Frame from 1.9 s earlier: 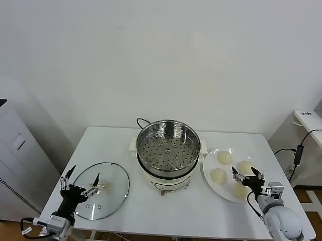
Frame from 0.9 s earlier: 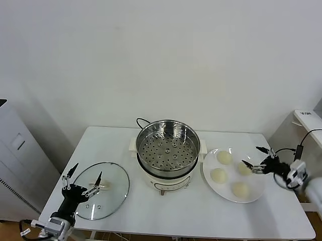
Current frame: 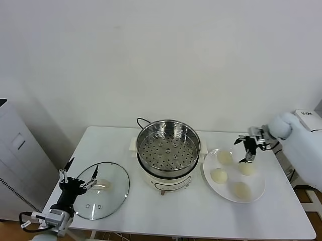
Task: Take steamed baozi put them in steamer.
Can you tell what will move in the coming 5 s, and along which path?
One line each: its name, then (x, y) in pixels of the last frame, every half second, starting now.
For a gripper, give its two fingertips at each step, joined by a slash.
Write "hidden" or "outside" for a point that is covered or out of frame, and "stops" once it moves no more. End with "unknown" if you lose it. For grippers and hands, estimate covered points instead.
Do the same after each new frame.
white baozi: (225, 158) (225, 158) (225, 156) (219, 137) (194, 126) (174, 136) (170, 139) stops
robot's left gripper: (75, 158)/(97, 165) (74, 158)/(97, 165) (73, 158)/(96, 165) (70, 158)/(93, 165) (65, 157)/(89, 164) (65, 155)/(89, 162) (64, 156)/(88, 163) stops
robot's right gripper: (233, 146)/(236, 162) (225, 149)/(229, 165) (224, 151)/(227, 161) (217, 130)/(219, 135) (183, 120)/(187, 125) (167, 136)/(174, 139) (162, 136)/(175, 141) (162, 126)/(178, 135) (197, 113)/(205, 129) (219, 145)/(226, 162) (220, 163)/(225, 180)

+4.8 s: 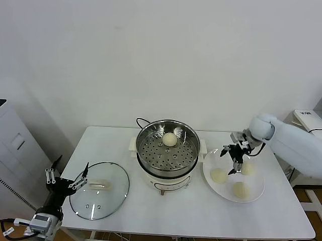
white baozi: (219, 176) (219, 176) (219, 175) (218, 168) (210, 142) (180, 140) (157, 149) (152, 151) stops
robot's right gripper: (221, 159)/(227, 176) (217, 166)/(222, 183) (218, 169)/(221, 182) (220, 165)/(222, 172) (208, 129)/(210, 137) (173, 141)/(175, 150) (154, 146)/(155, 156) (154, 139)/(154, 155) (186, 120)/(189, 137) (228, 143)/(234, 160) (239, 172)/(247, 190)

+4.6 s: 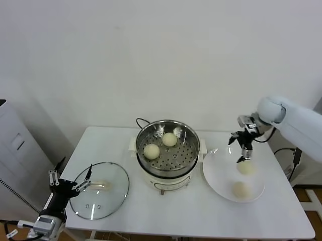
white baozi: (241, 190) (241, 189) (241, 189) (237, 181) (220, 145) (200, 141) (177, 159) (171, 164) stops
robot's right gripper: (232, 151)/(238, 168) (239, 174)/(247, 192) (237, 181)/(244, 197) (239, 179)/(243, 188) (219, 133)/(224, 142) (182, 137)/(191, 144) (167, 160)/(178, 163) (159, 162)/(177, 163) (182, 123)/(197, 136) (228, 128)/(236, 144) (242, 152)/(249, 168)

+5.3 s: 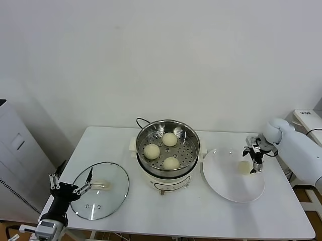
white baozi: (246, 168) (245, 166) (241, 158) (209, 142) (189, 136) (187, 142) (184, 149) stops
robot's left gripper: (67, 161)/(92, 167) (66, 161)/(91, 168) (64, 160)/(90, 166) (65, 157)/(91, 164) (66, 157)/(92, 164) (66, 157)/(92, 163) (66, 157)/(92, 164) (66, 156)/(92, 162) (64, 154)/(90, 161) (63, 160)/(89, 167) (68, 175)/(86, 186)
robot's right gripper: (244, 157)/(250, 173) (245, 162)/(248, 174) (238, 151)/(240, 158) (203, 122)/(204, 129) (186, 139)/(187, 146) (186, 143)/(187, 154) (184, 135)/(185, 152) (183, 100)/(174, 114) (225, 100)/(209, 103) (246, 147)/(228, 145) (263, 178)/(243, 175)

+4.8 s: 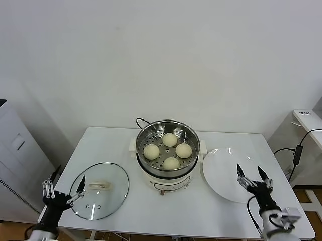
glass lid with white handle: (100, 191) (100, 191) (100, 191) (100, 191) (97, 189) (87, 180) (86, 163) (109, 147) (149, 144) (166, 143) (168, 145)
robot's left gripper: (62, 167)/(85, 176) (83, 183)/(94, 195) (97, 177)/(101, 189) (97, 169)/(99, 181) (97, 171)/(98, 176) (88, 165)/(88, 166) (69, 137)/(70, 138) (107, 127)/(108, 128) (151, 124)/(152, 126) (165, 124)/(165, 125) (166, 126)/(166, 127)
robot's right gripper: (258, 169)/(239, 166) (269, 187)/(247, 183) (275, 193)/(252, 188) (278, 194)/(255, 189) (279, 193)/(255, 189) (274, 189)/(251, 185) (269, 182)/(247, 179) (269, 182)/(246, 181) (275, 188)/(252, 186) (275, 189)/(252, 187) (277, 190)/(254, 189)

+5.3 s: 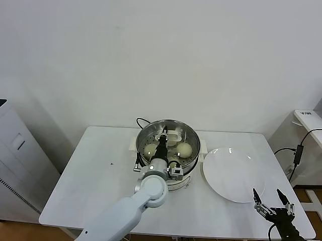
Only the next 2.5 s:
robot's left gripper: (166, 126)/(166, 127) (166, 127)/(166, 131) (163, 126)/(166, 138) (128, 119)/(141, 134) (101, 128)/(122, 137) (88, 145)/(111, 150)
robot's right gripper: (277, 190)/(254, 189) (276, 188)/(253, 186) (271, 186)/(249, 185) (261, 170)/(241, 169) (251, 158)/(231, 158) (246, 160)/(227, 161)

